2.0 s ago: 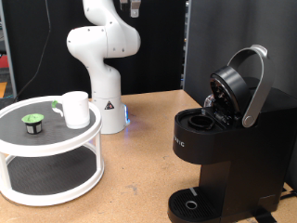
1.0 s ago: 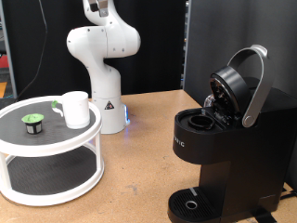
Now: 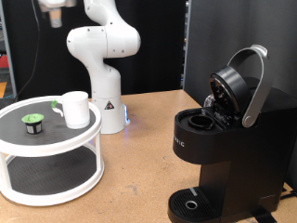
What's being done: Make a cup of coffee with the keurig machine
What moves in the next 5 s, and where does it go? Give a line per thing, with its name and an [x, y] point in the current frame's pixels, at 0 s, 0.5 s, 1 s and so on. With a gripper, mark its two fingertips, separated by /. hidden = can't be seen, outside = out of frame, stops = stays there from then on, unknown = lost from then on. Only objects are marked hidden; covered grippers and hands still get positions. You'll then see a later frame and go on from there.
white robot gripper: [57, 26]/[46, 18] [43, 29]/[33, 21] [32, 33]/[22, 24] [32, 39]/[22, 30] [33, 63]/[23, 52] [31, 81]/[22, 69] [29, 99]/[21, 85] [33, 113]/[24, 98] [36, 125]/[26, 109] [38, 129]/[29, 115] [37, 125]/[31, 117]

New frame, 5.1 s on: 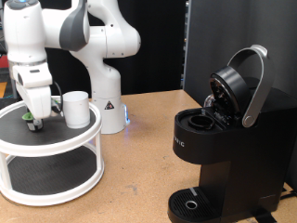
black coffee pod with green top: [33, 121] [31, 98] [46, 93] [69, 88] [94, 82] [112, 80] [134, 74] [150, 72] [170, 68] [182, 71] [187, 78]
white robot gripper: [37, 125]/[32, 118] [34, 100]/[29, 94] [49, 95]/[44, 90] [72, 89]/[67, 84] [97, 84]/[92, 79] [115, 81]/[110, 76] [137, 76]/[132, 72] [153, 74]/[146, 69] [174, 69]/[167, 65] [186, 73]/[178, 68] [193, 80]/[184, 74]

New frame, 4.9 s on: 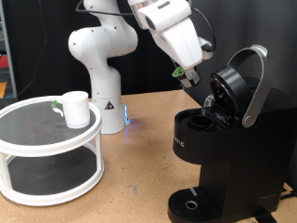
black coffee pod with green top: [186, 76] [191, 86] [197, 96] [198, 107] [198, 115] [199, 116] [200, 118] [199, 118] [199, 118] [199, 118] [201, 121]
white robot gripper: [192, 78]/[182, 72] [198, 88]/[188, 82] [204, 98]/[194, 92] [205, 111]/[194, 104] [204, 119]/[194, 111] [206, 123]/[194, 113] [208, 127]/[194, 115] [215, 124]/[195, 106] [207, 113]/[187, 97] [205, 113]/[184, 96] [208, 115]/[187, 98]

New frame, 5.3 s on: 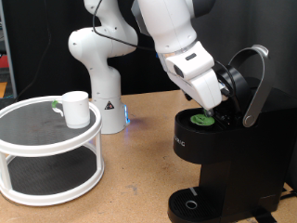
white robot gripper: [210, 116]/[189, 99] [204, 107]/[186, 92] [199, 99]/[182, 85] [197, 83]/[180, 70] [195, 64]/[179, 54] [200, 49]/[182, 40] [225, 48]/[204, 40] [244, 51]/[222, 43] [255, 46]/[238, 41] [264, 40]/[259, 39] [270, 48]/[266, 47]

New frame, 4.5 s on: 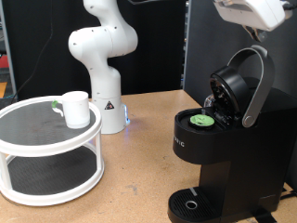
black Keurig lid with silver handle: [240, 87] [240, 87] [237, 87] [225, 93] [216, 103] [213, 111] stops
white robot gripper: [264, 40]/[259, 39] [270, 48]/[266, 47] [263, 50]/[259, 49] [231, 64]/[227, 62] [201, 85]/[198, 83] [188, 102]/[185, 100] [184, 106]/[181, 105] [187, 94]/[184, 93] [191, 82]/[188, 80] [192, 74]/[190, 72] [174, 66]/[174, 64]

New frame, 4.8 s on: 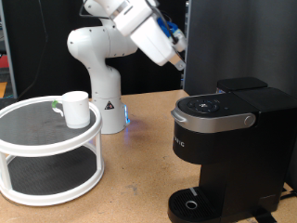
white robot gripper: [182, 69]/[181, 67] [162, 62]/[162, 60] [142, 55]/[143, 52] [123, 48]/[124, 45] [106, 47]/[109, 44] [90, 46]/[93, 43] [74, 45]/[77, 41] [58, 43]/[62, 40] [49, 45]/[53, 42] [46, 53]/[49, 49] [49, 68]/[52, 64]

